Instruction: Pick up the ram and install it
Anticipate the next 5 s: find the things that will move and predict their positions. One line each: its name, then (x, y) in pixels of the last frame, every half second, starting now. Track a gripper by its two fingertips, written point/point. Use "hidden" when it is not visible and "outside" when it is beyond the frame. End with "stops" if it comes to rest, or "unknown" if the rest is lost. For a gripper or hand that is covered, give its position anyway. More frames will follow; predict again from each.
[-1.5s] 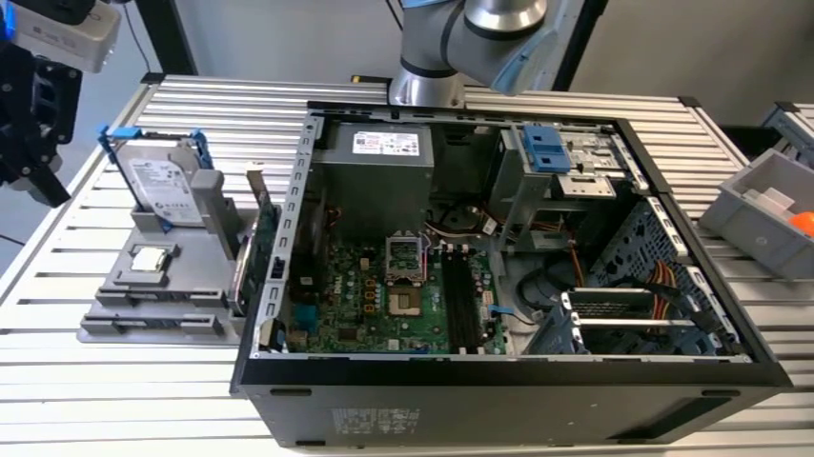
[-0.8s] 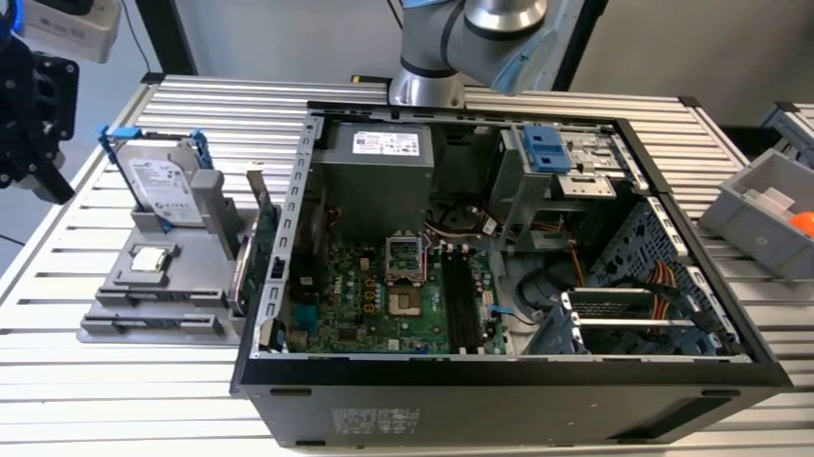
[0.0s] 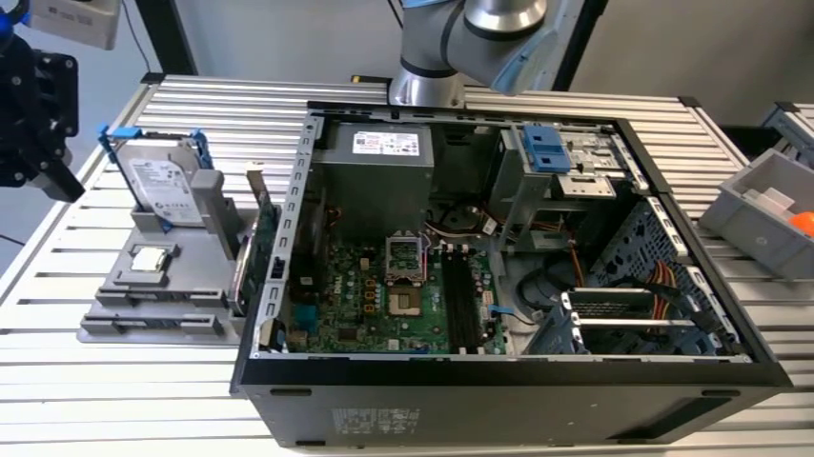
gripper: (70, 192)/(70, 192) (71, 192)/(71, 192) (70, 191)/(70, 191) (69, 191)/(69, 191) (68, 191)/(68, 191) (68, 191)/(68, 191) (67, 191)/(67, 191) (67, 191)/(67, 191) (67, 191)/(67, 191) (67, 192)/(67, 192) (75, 143)/(39, 224)

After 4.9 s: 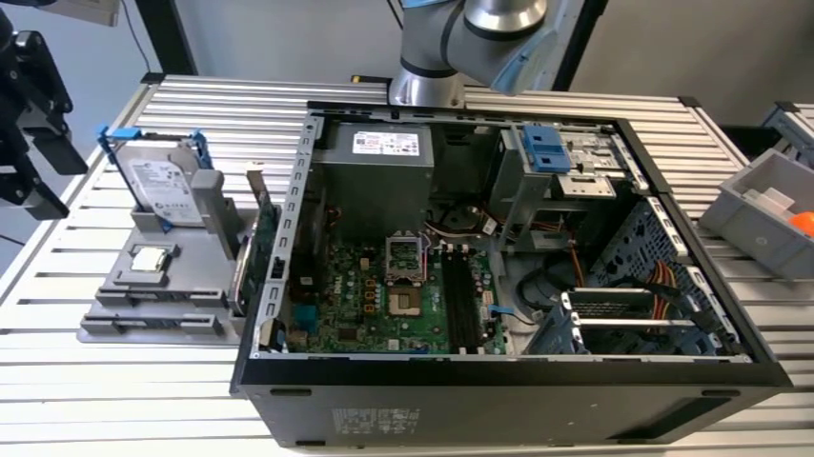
gripper: (73, 159)/(48, 213) (75, 143)/(39, 224) (77, 146)/(42, 227) (78, 148)/(43, 228) (79, 149)/(45, 229) (82, 152)/(48, 232) (85, 156)/(51, 235) (87, 158)/(55, 238) (90, 162)/(58, 241) (93, 166)/(61, 245) (95, 169)/(64, 248)

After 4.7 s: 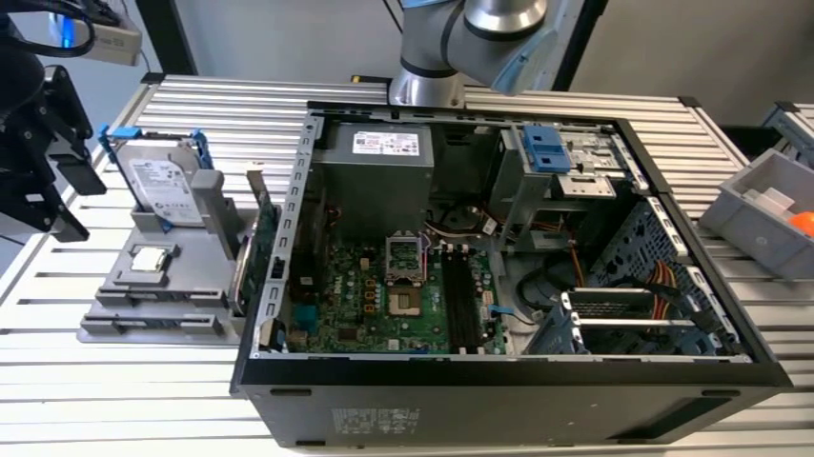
gripper: (94, 167)/(63, 246) (95, 169)/(65, 248) (97, 172)/(68, 251) (100, 174)/(70, 253) (102, 177)/(73, 256) (104, 180)/(76, 258) (107, 183)/(79, 261) (111, 188)/(82, 266) (118, 192)/(83, 270) (123, 195)/(83, 272) (124, 195)/(83, 273)

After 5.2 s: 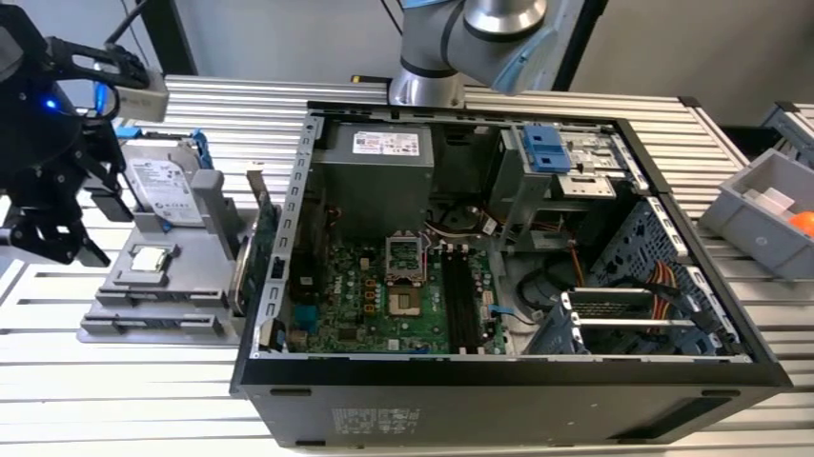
gripper: (124, 196)/(84, 273) (125, 198)/(85, 275) (127, 200)/(87, 277) (129, 203)/(88, 279) (132, 208)/(92, 284) (134, 214)/(96, 289) (133, 218)/(96, 293) (136, 222)/(100, 296) (138, 226)/(103, 300) (141, 230)/(106, 303) (144, 235)/(110, 308)

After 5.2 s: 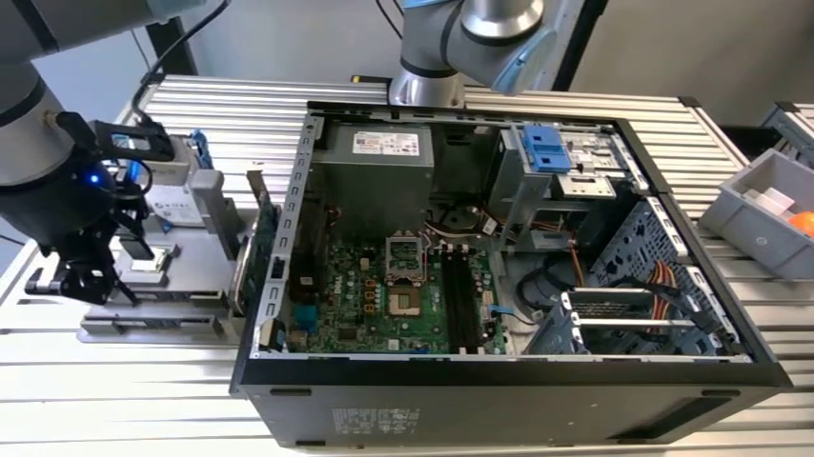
gripper: (146, 237)/(112, 310) (148, 242)/(116, 314) (150, 244)/(118, 316) (151, 246)/(119, 318) (153, 249)/(121, 320) (155, 254)/(125, 324) (156, 258)/(126, 329) (155, 265)/(124, 337) (155, 270)/(125, 343) stops

